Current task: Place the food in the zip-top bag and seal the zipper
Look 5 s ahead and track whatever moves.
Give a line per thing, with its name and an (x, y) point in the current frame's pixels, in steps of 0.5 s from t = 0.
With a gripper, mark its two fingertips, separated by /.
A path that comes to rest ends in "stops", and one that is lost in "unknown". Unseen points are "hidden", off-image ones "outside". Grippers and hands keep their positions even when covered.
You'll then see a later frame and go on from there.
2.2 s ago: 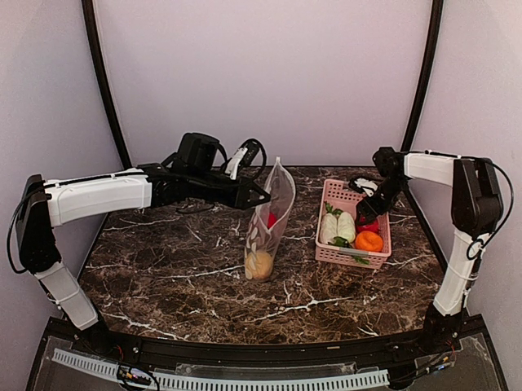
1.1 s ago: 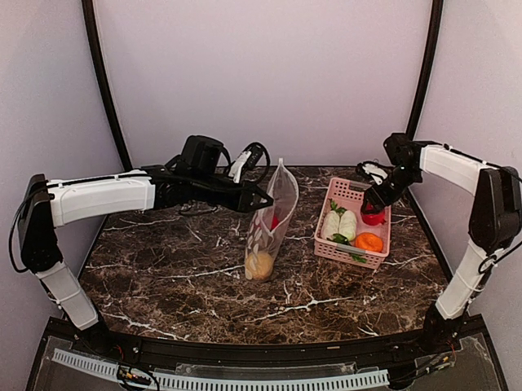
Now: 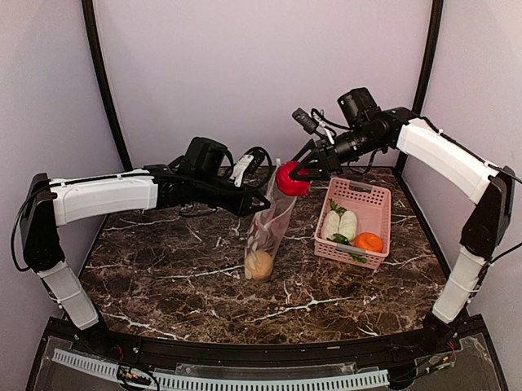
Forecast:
red round fruit: (292, 178) (283, 173) (285, 181) (279, 210) (277, 224) stops
red round fruit: (268, 221) (268, 222) (271, 232) (262, 230) (264, 230) stops
tan round potato: (259, 265) (259, 265) (266, 272) (265, 269) (264, 268) (257, 266) (255, 265) (257, 268) (254, 265) (257, 268) (257, 268)
robot's left gripper: (268, 205)/(269, 205) (270, 201)/(271, 202) (268, 192)/(269, 192) (268, 191)/(268, 192) (266, 191)/(267, 191) (265, 193)/(266, 193) stops
robot's right gripper: (291, 176)/(290, 167) (281, 170)/(279, 162) (282, 180)/(282, 170) (272, 195)/(277, 176) (268, 192)/(278, 166) (301, 166)/(310, 141) (342, 194)/(353, 177) (356, 232)/(368, 216) (358, 248)/(372, 232) (359, 253)/(373, 238) (361, 259)/(377, 242)

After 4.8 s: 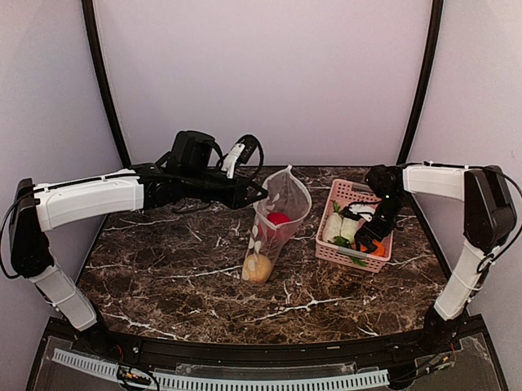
clear zip-top bag: (277, 222) (275, 222) (274, 222) (276, 222) (287, 217) (290, 217) (289, 213) (286, 209) stops
red round fruit: (278, 225) (277, 224) (276, 224) (278, 224) (285, 221) (290, 215) (287, 212) (283, 209) stops
red round fruit: (268, 229) (267, 228) (267, 227) (269, 227) (278, 222) (282, 218) (280, 215) (274, 212) stops
tan round potato: (257, 268) (257, 268) (257, 268) (258, 268) (265, 262) (275, 260) (273, 257) (267, 252) (264, 253) (260, 248) (260, 247)
orange fruit: (372, 248) (376, 251) (378, 252) (351, 199) (313, 161) (295, 171) (294, 194) (293, 215) (278, 234) stops
robot's left gripper: (266, 194)/(267, 195) (266, 196)/(267, 196) (267, 196)/(267, 197) (268, 197)/(269, 197) (278, 183)/(279, 183) (284, 187)/(284, 187) (279, 182)/(280, 182) (276, 177)/(276, 177) (268, 180)/(269, 180) (272, 174)/(273, 174) (273, 171)/(274, 171)
robot's right gripper: (359, 255)/(374, 239) (363, 259)/(379, 243) (368, 261)/(382, 245) (347, 207)/(359, 197) (313, 165)/(313, 157) (296, 171)/(295, 164) (289, 199)/(293, 189) (290, 204)/(294, 191) (319, 164)/(330, 151) (344, 188)/(359, 183) (362, 204)/(377, 208)

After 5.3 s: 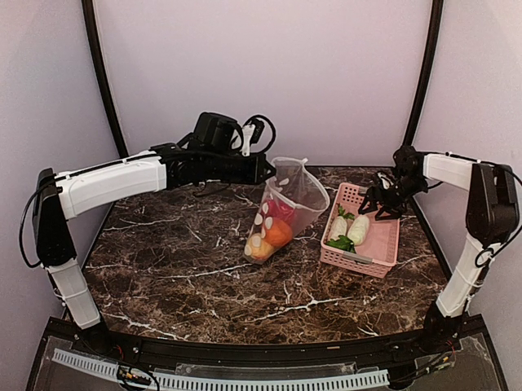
white radish with large leaves: (354, 234) (354, 234) (354, 235) (354, 237) (357, 238) (359, 200) (340, 157) (311, 151) (294, 169) (285, 192) (279, 204)
robot's left gripper: (274, 172)/(275, 172) (274, 172)/(275, 172) (273, 178)/(274, 178) (273, 179)/(274, 179) (273, 180)/(274, 180) (273, 179)/(274, 179) (275, 177)/(276, 177) (278, 176)/(278, 176) (267, 177)/(268, 177) (264, 176)/(264, 176) (262, 176)/(263, 176)
robot's right gripper: (360, 212)/(376, 218) (359, 215)/(375, 222) (351, 219)/(366, 225) (349, 220)/(363, 225) (350, 224)/(361, 227) (354, 184)/(364, 187) (329, 126)/(336, 127) (296, 125)/(303, 124) (287, 146)/(295, 145) (282, 169)/(292, 169) (281, 160)/(297, 155)

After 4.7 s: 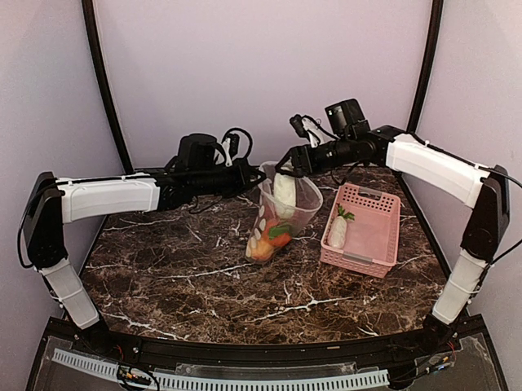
clear zip-top bag: (281, 210) (281, 209) (282, 209) (276, 204) (273, 208) (270, 214) (268, 218) stops
tan round potato: (260, 248) (260, 248) (260, 249) (249, 238) (245, 241) (241, 245) stops
orange fruit: (277, 233) (276, 233) (276, 234) (266, 230) (262, 233) (259, 236) stops
white radish with large leaves: (283, 203) (275, 204) (276, 206) (268, 203) (264, 207) (260, 212) (257, 215) stops
white radish with small leaves: (338, 229) (338, 229) (338, 229) (338, 229) (338, 229) (338, 229) (338, 229) (338, 230) (338, 230) (339, 229) (342, 216)
robot's left gripper: (263, 176)/(264, 176) (263, 176)/(263, 176) (266, 177)/(267, 177) (260, 162)/(261, 162) (248, 185)/(249, 185) (251, 184)/(252, 184) (251, 183)/(252, 183) (252, 183)/(253, 183) (254, 185)/(255, 185) (254, 187)/(254, 187) (254, 189)/(254, 189)
robot's right gripper: (276, 169)/(293, 168) (300, 173)/(314, 167) (310, 187)/(312, 187) (305, 172)/(308, 172) (308, 182)/(317, 180) (345, 193)/(357, 197) (345, 205)/(357, 211) (340, 216)/(352, 224) (337, 219)/(349, 226) (334, 220)/(345, 227) (341, 208)/(350, 213)

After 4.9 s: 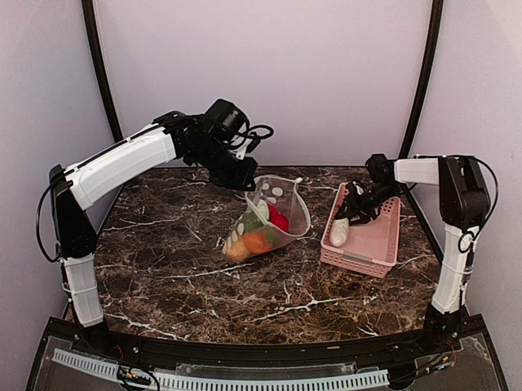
clear zip-top bag: (270, 220) (270, 220) (270, 219) (269, 218) (266, 219) (265, 219) (267, 219) (270, 223) (276, 229) stops
red round fruit: (277, 222) (277, 222) (277, 222) (277, 221) (275, 221) (275, 222) (276, 222) (281, 226) (298, 243) stops
red round fruit: (268, 216) (268, 216) (268, 216) (268, 215) (268, 215) (268, 215) (270, 216) (275, 219) (294, 232) stops
orange fruit: (257, 239) (257, 239) (257, 239) (258, 238) (256, 238) (254, 240) (254, 241) (256, 245) (266, 249) (265, 250) (261, 247)
white radish with large leaves: (258, 217) (259, 218) (259, 217) (261, 215) (260, 214) (261, 216) (262, 218) (264, 220) (274, 227) (275, 228) (268, 225)
white radish with small leaves: (340, 228) (348, 184) (302, 172) (288, 183) (281, 204) (280, 219) (281, 223) (284, 229) (285, 246) (285, 246) (281, 241)
robot's left gripper: (253, 189)/(254, 189) (255, 191)/(256, 191) (260, 187)/(260, 187) (257, 186)/(258, 186) (257, 185)/(257, 185) (257, 185)/(258, 185) (261, 186)/(261, 186) (267, 187)/(268, 187) (271, 191)/(272, 191) (269, 195)/(269, 195) (260, 191)/(271, 195)
robot's right gripper: (337, 217)/(346, 223) (345, 170)/(353, 174) (296, 157)/(304, 156) (281, 166)/(290, 165) (273, 187)/(285, 187) (269, 192)/(288, 194) (303, 158)/(312, 154) (313, 188)/(313, 170) (322, 211)/(316, 192) (311, 229)/(308, 217) (308, 212)/(308, 212)

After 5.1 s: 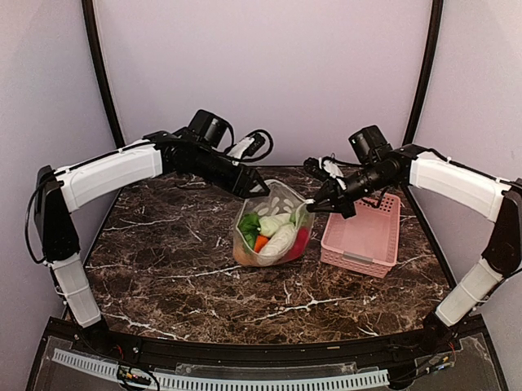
clear zip-top bag: (274, 226) (279, 227) (279, 226) (281, 226) (281, 226) (281, 224) (283, 218) (292, 220) stops
pink plastic basket: (361, 230) (361, 230) (361, 230) (361, 230) (361, 230) (361, 230) (366, 229) (371, 229) stops
red round fruit: (296, 241) (303, 246) (303, 244) (303, 243) (303, 242) (303, 242) (304, 239) (318, 230) stops
red round fruit: (293, 235) (300, 239) (300, 237) (301, 237) (302, 235) (305, 236) (315, 234) (327, 220) (328, 215) stops
tan round potato: (246, 253) (253, 253) (253, 253) (253, 253) (253, 254) (254, 254) (263, 250) (289, 255) (293, 254) (286, 250) (291, 250)
orange fruit: (260, 247) (267, 248) (267, 248) (267, 249) (265, 252) (266, 250) (273, 244) (292, 250) (289, 250) (281, 246) (283, 245)
white radish with large leaves: (267, 225) (276, 227) (278, 226) (280, 226) (282, 225) (278, 222) (274, 214) (280, 221) (278, 221) (273, 216) (273, 215)
white radish with small leaves: (280, 240) (285, 242) (288, 241) (289, 241) (291, 241) (288, 237) (286, 229) (295, 232) (292, 232) (285, 230) (286, 229)
robot's left gripper: (256, 188)/(269, 194) (209, 203)/(223, 222) (235, 215)/(246, 236) (255, 215)/(262, 234) (260, 218)/(268, 238) (259, 220)/(260, 223) (219, 203)/(224, 208) (225, 138)/(242, 155) (259, 179)/(278, 200) (274, 163)/(301, 188) (293, 178)/(310, 198)
robot's right gripper: (308, 209)/(308, 209) (314, 212)/(314, 212) (313, 210)/(313, 210) (312, 209)/(312, 208) (312, 206)/(312, 206) (315, 202)/(315, 201) (321, 198)/(321, 198) (315, 174)/(315, 174) (312, 181)/(312, 181) stops

